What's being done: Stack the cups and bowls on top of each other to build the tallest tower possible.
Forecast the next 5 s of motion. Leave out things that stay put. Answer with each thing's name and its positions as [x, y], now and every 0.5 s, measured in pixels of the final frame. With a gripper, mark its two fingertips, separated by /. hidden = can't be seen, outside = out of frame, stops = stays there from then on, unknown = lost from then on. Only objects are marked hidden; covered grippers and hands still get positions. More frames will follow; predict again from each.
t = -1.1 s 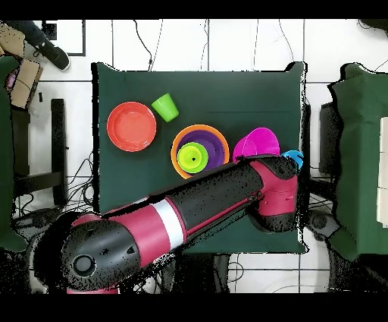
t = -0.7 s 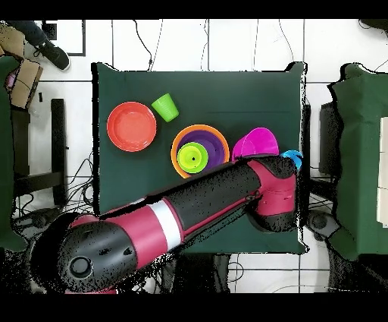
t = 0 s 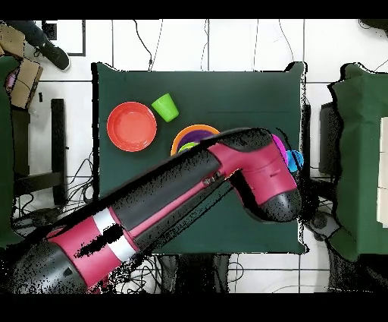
magenta plastic bowl: [262, 155] [267, 146] [268, 149] [256, 157] [238, 170] [255, 158] [272, 137] [259, 127] [245, 127] [240, 129] [248, 136]
gripper: [248, 161]/[248, 161] [249, 142]/[249, 142] [246, 137]/[246, 137] [234, 141]/[234, 141] [211, 155]/[211, 155] [230, 140]/[230, 140] [252, 117]/[252, 117] [232, 109]/[232, 109] [215, 110]/[215, 110] [212, 111]/[212, 111] [217, 120]/[217, 120]

